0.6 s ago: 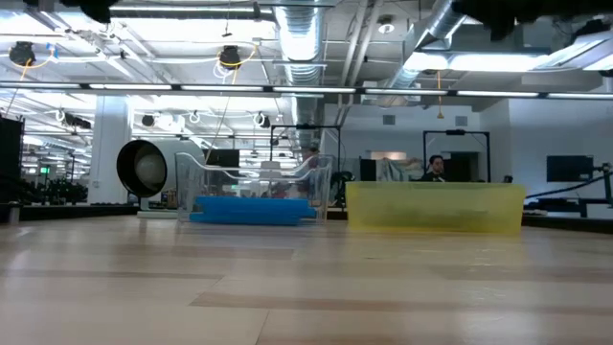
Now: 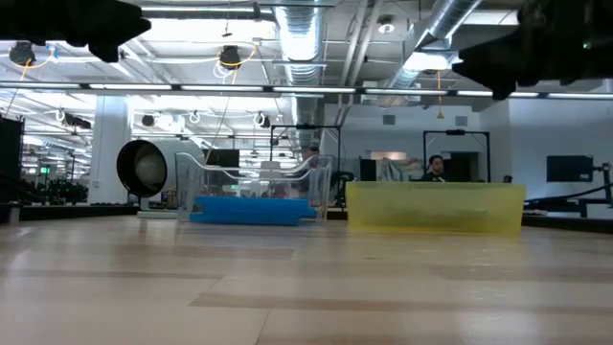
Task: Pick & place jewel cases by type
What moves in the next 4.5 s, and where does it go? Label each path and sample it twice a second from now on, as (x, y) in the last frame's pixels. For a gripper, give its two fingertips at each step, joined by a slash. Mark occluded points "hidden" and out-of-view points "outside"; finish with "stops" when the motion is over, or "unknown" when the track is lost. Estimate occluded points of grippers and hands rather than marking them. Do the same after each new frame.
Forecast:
robot's left gripper: (153, 22)/(145, 12) (154, 35)/(147, 26) (162, 51)/(154, 43) (162, 78)/(152, 71) (164, 84)/(156, 77) stops
robot's right gripper: (458, 50)/(451, 60) (473, 63)/(465, 74) (477, 54)/(468, 65) (476, 67)/(467, 77) stops

